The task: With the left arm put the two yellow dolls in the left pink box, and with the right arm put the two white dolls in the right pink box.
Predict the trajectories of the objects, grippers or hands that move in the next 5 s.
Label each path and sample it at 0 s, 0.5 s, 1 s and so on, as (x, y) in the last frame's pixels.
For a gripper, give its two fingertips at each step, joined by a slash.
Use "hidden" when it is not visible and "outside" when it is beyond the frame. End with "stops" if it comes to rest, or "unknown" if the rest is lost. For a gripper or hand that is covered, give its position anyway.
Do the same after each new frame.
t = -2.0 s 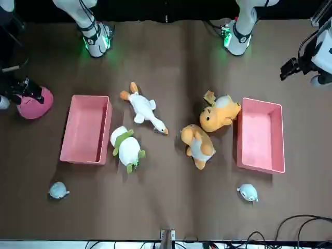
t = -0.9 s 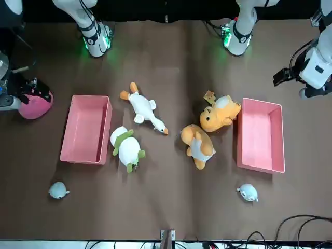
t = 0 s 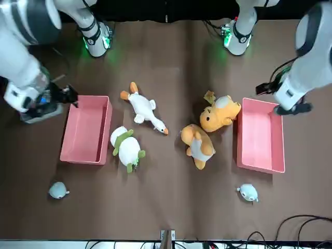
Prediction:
white and green plush doll: (127, 148) (127, 148) (127, 148) (127, 148) (127, 148) (128, 148) (129, 149) (119, 143) (101, 131) (87, 121) (88, 120)
yellow plush doll with tag: (219, 114) (219, 114) (219, 114) (219, 114) (219, 114) (219, 114) (219, 113) (224, 115) (230, 117) (239, 120) (255, 122)
left gripper: (76, 107)/(78, 101) (108, 117)/(113, 108) (115, 132)/(124, 123) (120, 143)/(131, 131) (120, 145)/(132, 135) (120, 147)/(132, 137) (122, 146)/(131, 138) (112, 137)/(119, 131) (94, 124)/(101, 118) (80, 113)/(87, 107) (81, 113)/(88, 107)
right gripper: (256, 89)/(257, 95) (235, 105)/(236, 112) (218, 108)/(220, 117) (216, 114)/(222, 124) (216, 115)/(224, 126) (216, 116)/(223, 126) (217, 118)/(222, 125) (224, 118)/(227, 124) (234, 117)/(236, 123) (245, 117)/(246, 124) (261, 121)/(262, 128)

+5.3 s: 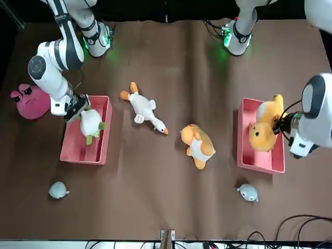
white plush goose: (143, 108) (143, 108) (143, 108) (143, 108) (144, 108) (145, 109) (137, 109) (123, 115) (108, 127) (93, 140) (85, 145)
yellow plush doll with tag: (266, 124) (261, 133) (260, 138) (261, 141) stops
yellow plush doll with white diaper: (198, 145) (198, 145) (198, 145) (198, 145) (198, 145) (198, 145) (198, 146) (206, 142) (224, 133) (242, 124) (250, 121)
left gripper: (81, 113)/(89, 106) (78, 114)/(90, 102) (101, 106)/(112, 94) (131, 107)/(142, 94) (137, 109)/(148, 98) (141, 110)/(150, 101) (135, 109)/(142, 103) (121, 116)/(127, 109) (103, 128)/(110, 121) (86, 141)/(93, 134) (74, 144)/(82, 136)
right gripper: (272, 123)/(273, 130) (266, 134)/(267, 140) (264, 137)/(266, 144) (252, 138)/(255, 148) (227, 145)/(231, 154) (206, 148)/(210, 157) (195, 148)/(199, 157) (202, 144)/(206, 152) (221, 135)/(224, 142) (240, 125)/(243, 132) (249, 121)/(251, 128)

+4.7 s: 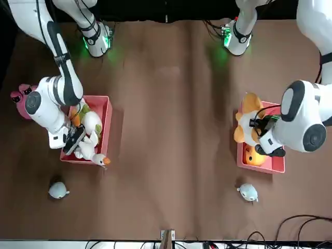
left gripper: (78, 147)/(85, 140) (70, 141)/(79, 133) (63, 136)/(73, 127) (54, 124)/(63, 117) (43, 108)/(50, 103) (35, 96)/(41, 92) (39, 95)/(44, 91) stops
right gripper: (249, 120)/(251, 127) (249, 122)/(252, 129) (250, 123)/(252, 130) (252, 122)/(255, 129) (256, 120)/(258, 126) (263, 115)/(264, 121) (278, 101)/(278, 107) (280, 92)/(280, 99) (281, 83)/(281, 90) (282, 76)/(282, 83) (281, 72)/(282, 78)

